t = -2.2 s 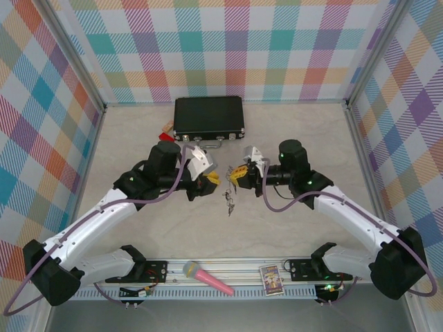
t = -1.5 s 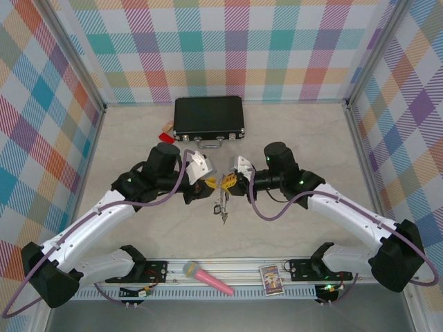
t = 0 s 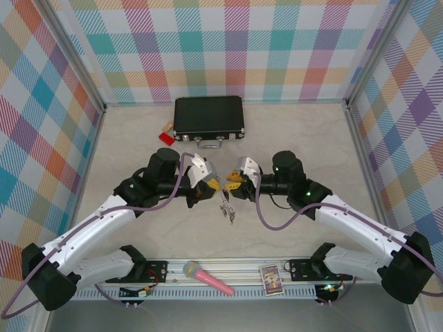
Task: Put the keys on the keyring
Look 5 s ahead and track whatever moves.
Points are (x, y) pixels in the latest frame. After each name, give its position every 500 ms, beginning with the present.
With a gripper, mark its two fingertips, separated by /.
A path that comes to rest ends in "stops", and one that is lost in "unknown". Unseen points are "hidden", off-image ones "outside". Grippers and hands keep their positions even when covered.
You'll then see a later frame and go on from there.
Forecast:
large metal keyring plate: (222, 192) (221, 194) (220, 197) (219, 199) (223, 185) (221, 173) (225, 172) (223, 176) (222, 179) (224, 176) (226, 173)
key bunch with black fob: (228, 212) (224, 213) (219, 214) (215, 215) (225, 207) (230, 196) (227, 196) (227, 196) (228, 196) (230, 196) (232, 196)
key with black tag: (226, 196) (225, 196) (224, 196) (224, 196) (227, 185) (229, 172) (231, 170) (231, 171) stops
robot's left gripper: (219, 188)/(220, 188) (220, 183)/(220, 184) (220, 183)/(221, 186) (221, 186)/(221, 187) (224, 178)/(224, 178) (223, 165)/(224, 165) stops
robot's right gripper: (225, 186)/(227, 180) (224, 185)/(225, 183) (224, 186)/(224, 186) (224, 188)/(224, 187) (232, 185)/(235, 176) (232, 180)/(237, 170) (230, 176)/(232, 173) (230, 175)/(230, 175) (228, 179)/(231, 173) (240, 174)/(243, 168) (235, 168)/(237, 163)

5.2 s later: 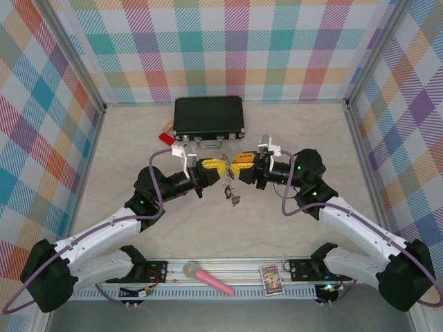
large metal keyring plate: (227, 172) (227, 174) (227, 176) (227, 178) (226, 185) (225, 190) (224, 193) (223, 195) (223, 193) (222, 181) (223, 173)
key bunch with black fob: (233, 196) (233, 197) (234, 198) (235, 199) (235, 205) (234, 210) (233, 211) (232, 212) (229, 213) (228, 205) (230, 196)
key with black tag: (231, 174) (231, 175) (232, 176) (232, 178) (230, 185) (229, 191) (228, 193) (227, 195) (227, 194) (228, 182) (230, 170)
robot's left gripper: (225, 164)/(225, 164) (226, 164)/(226, 165) (226, 164)/(226, 165) (220, 167)/(222, 171) (219, 183)/(221, 187) (217, 180)/(219, 186) (218, 181)/(220, 186) (221, 187)/(222, 189) (221, 187)/(221, 187) (222, 176)/(222, 176) (222, 164)/(222, 165)
robot's right gripper: (232, 166)/(233, 161) (229, 165)/(229, 162) (229, 164)/(229, 164) (232, 171)/(232, 171) (227, 182)/(227, 181) (226, 185)/(226, 185) (224, 187)/(224, 187) (224, 188)/(224, 188) (224, 189)/(225, 183) (233, 184)/(237, 174) (230, 180)/(234, 170)

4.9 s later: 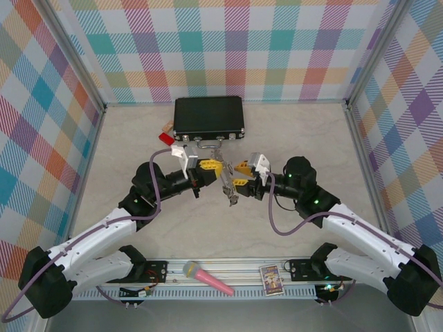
large metal keyring plate: (223, 173) (225, 174) (225, 174) (224, 178) (226, 175) (226, 180) (226, 183) (224, 184) (220, 183) (208, 174) (195, 164)
key bunch with black fob: (232, 196) (224, 196) (229, 197) (234, 194) (233, 198) (228, 205) (226, 208) (220, 202) (208, 192) (197, 184) (186, 177)
key with black tag: (230, 170) (231, 169) (232, 170) (233, 172) (233, 173) (234, 174) (233, 175) (234, 175) (231, 172) (216, 162) (203, 155)
robot's left gripper: (222, 165)/(222, 165) (225, 166)/(225, 166) (226, 166)/(226, 166) (226, 165)/(226, 165) (224, 169)/(224, 169) (225, 175)/(225, 175) (225, 179)/(225, 179) (218, 168)/(226, 182) (197, 154)/(217, 171) (170, 156)/(194, 166) (155, 158)/(180, 166)
robot's right gripper: (231, 180)/(235, 170) (229, 175)/(232, 169) (230, 172)/(230, 171) (227, 176)/(227, 175) (232, 174)/(232, 173) (232, 175)/(232, 175) (232, 177)/(232, 177) (234, 177)/(234, 177) (231, 173)/(231, 172) (215, 163)/(215, 163) (198, 153)/(198, 153)

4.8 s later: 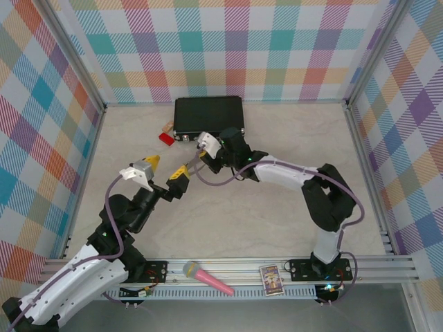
large metal keyring plate: (196, 163) (196, 166) (202, 174) (209, 177) (211, 179) (212, 180) (213, 180) (217, 181) stops
key bunch with black fob: (186, 176) (187, 180) (194, 192) (202, 198) (206, 200) (206, 200) (208, 200) (214, 201) stops
key with black tag: (202, 152) (206, 160) (217, 173) (224, 181) (229, 184) (232, 187) (235, 190) (241, 193) stops
robot's left gripper: (160, 157)/(185, 166) (155, 159)/(181, 167) (156, 159)/(181, 167) (156, 159)/(181, 167) (156, 159)/(181, 167) (157, 159)/(182, 167) (157, 160)/(182, 168) (157, 160)/(183, 168) (161, 161)/(186, 169) (164, 161)/(190, 163) (132, 158)/(158, 154)
robot's right gripper: (201, 155)/(201, 155) (206, 164)/(206, 163) (215, 175)/(216, 174) (227, 186)/(228, 185) (233, 189)/(235, 186) (234, 181)/(234, 181) (235, 186)/(235, 186) (241, 189)/(243, 189) (246, 177)/(252, 175) (270, 160)/(295, 157) (298, 158)/(324, 161)

